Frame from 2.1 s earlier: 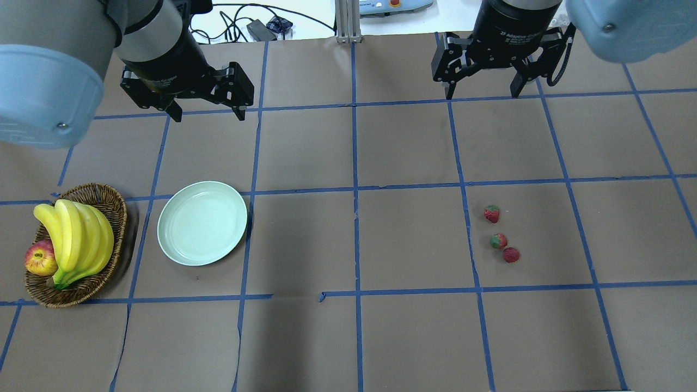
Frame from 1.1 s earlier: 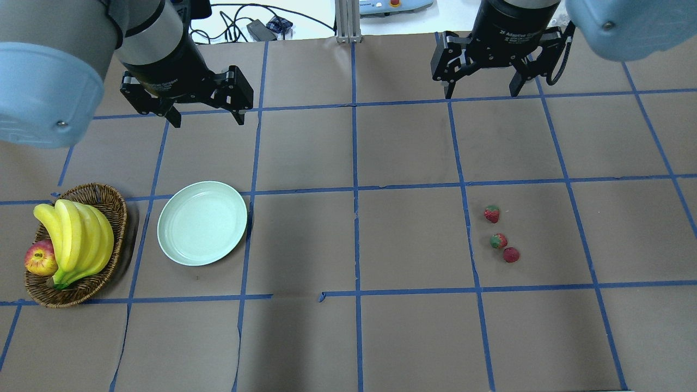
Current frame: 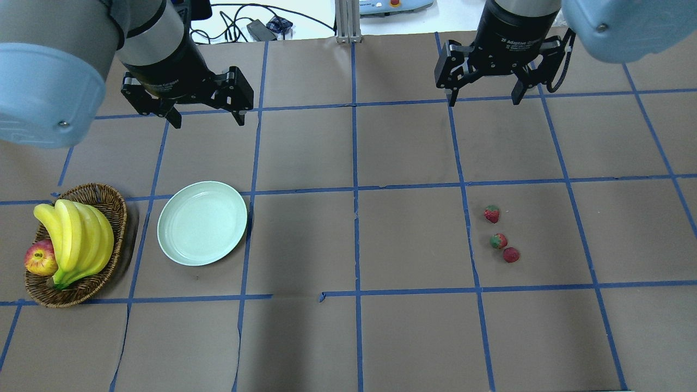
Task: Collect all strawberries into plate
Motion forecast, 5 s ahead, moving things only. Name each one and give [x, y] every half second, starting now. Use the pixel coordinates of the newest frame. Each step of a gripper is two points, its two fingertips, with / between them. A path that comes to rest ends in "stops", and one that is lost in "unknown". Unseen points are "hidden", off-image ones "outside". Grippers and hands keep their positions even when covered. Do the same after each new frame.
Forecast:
red strawberry: [492, 213] [492, 213] [492, 213] [492, 213] [492, 213] [492, 213] [492, 214] [491, 214] [458, 195] [414, 185] [347, 193]
robot's right gripper: [453, 102]/[511, 101] [475, 132]/[526, 130] [470, 184]/[513, 179] [473, 211]/[513, 206] [475, 211]/[514, 207] [474, 213]/[510, 210] [476, 212]/[507, 209] [484, 212]/[498, 211] [471, 189]/[484, 188] [396, 177]/[410, 178] [336, 195]/[349, 196]

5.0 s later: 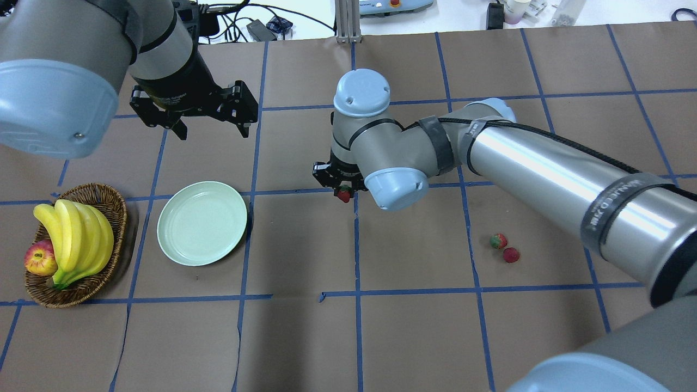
red strawberry: [344, 194] [340, 202] [334, 204] [326, 204] stops
red strawberry: [498, 241] [498, 241] [498, 241] [498, 241] [498, 241] [498, 241] [498, 241] [497, 241] [495, 241] [481, 222] [424, 214]
robot's right gripper: [336, 196]/[349, 197] [334, 206]/[348, 208] [351, 185]/[390, 188] [425, 186]/[469, 182] [472, 221]/[512, 213] [476, 240]/[513, 231] [477, 245]/[512, 236] [480, 247]/[508, 240] [487, 244]/[501, 241] [464, 218]/[478, 216] [387, 208]/[401, 208]

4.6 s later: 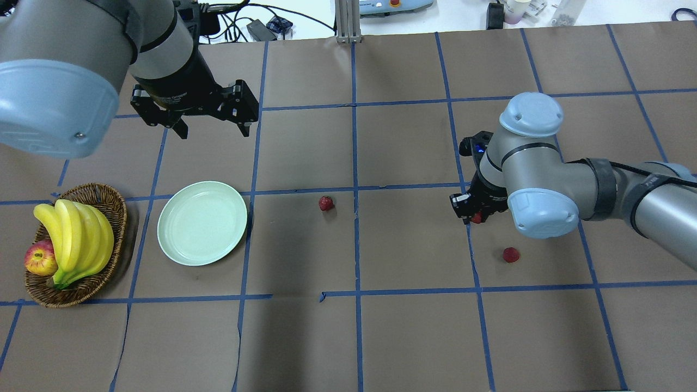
red strawberry: [476, 216] [411, 213] [348, 212] [329, 226] [317, 241] [317, 250] stops
robot's right gripper: [451, 214]/[466, 213] [370, 208]/[384, 208] [324, 226]/[339, 227] [316, 242]/[332, 242] [313, 229]/[352, 231] [380, 207]/[426, 206] [463, 209]/[510, 200] [504, 240]/[547, 232] [497, 259]/[538, 251] [495, 255]/[533, 247] [503, 258]/[522, 254]

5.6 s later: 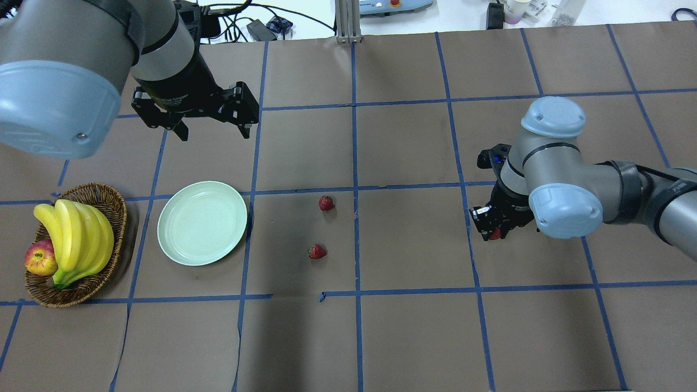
red strawberry: [495, 232] [418, 220] [360, 214] [346, 221] [333, 228] [322, 233] [322, 233] [322, 233] [322, 233] hidden hidden
robot's left gripper: [189, 136]/[245, 133] [189, 136]/[245, 132] [188, 136]/[244, 133] [188, 137]/[245, 134] [189, 137]/[245, 134] [188, 137]/[245, 134] [190, 138]/[246, 136] [197, 144]/[251, 142] [244, 183]/[294, 181] [276, 224]/[322, 222] [290, 236]/[329, 240]
robot's right gripper: [487, 236]/[502, 234] [411, 218]/[426, 218] [344, 216]/[358, 217] [334, 227]/[350, 228] [326, 220]/[365, 223] [393, 176]/[440, 178] [485, 122]/[545, 121] [500, 98]/[563, 99] [500, 82]/[562, 83] [499, 86]/[559, 88] [499, 88]/[559, 89]

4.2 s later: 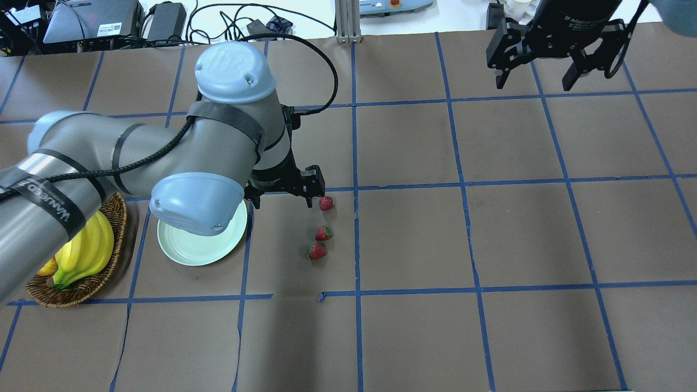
red strawberry: [317, 252] [317, 252] [317, 252] [317, 252] [315, 252] [302, 248] [279, 238] [256, 229] [209, 226] [200, 228] [193, 229]
robot's left gripper: [259, 202]/[307, 200] [283, 230]/[326, 231] [294, 238]/[331, 243] [298, 243]/[331, 249] [300, 253]/[326, 259] [306, 254]/[320, 257] [299, 245]/[312, 249] [245, 231]/[259, 234] [200, 232]/[215, 234] [197, 229]/[216, 232] [215, 207]/[253, 212]

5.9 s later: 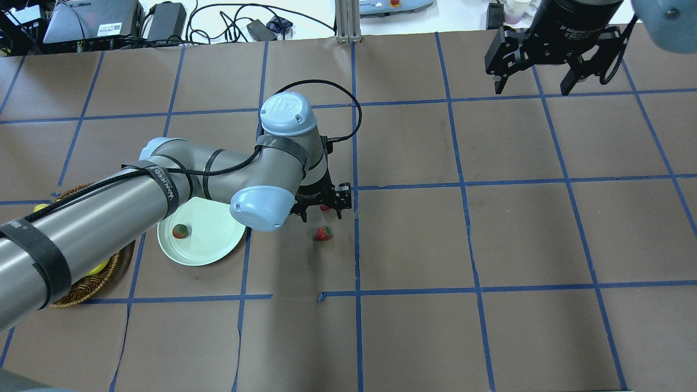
red strawberry: [326, 204] hidden hidden hidden [326, 204] [326, 204] [326, 204] [326, 204] [326, 204] [321, 203] [311, 200]
red strawberry: [322, 233] [322, 235] [319, 235] [294, 229] [225, 224] [213, 238] [204, 250] stops
robot's left gripper: [306, 217]/[338, 214] [313, 228]/[337, 226] [316, 236]/[329, 235] [294, 226]/[308, 226] [219, 222]/[233, 223] [198, 229]/[217, 232] [224, 203]/[263, 205] [287, 191]/[325, 187] [309, 202]/[344, 197] [320, 204]/[338, 202] [294, 201]/[308, 201]

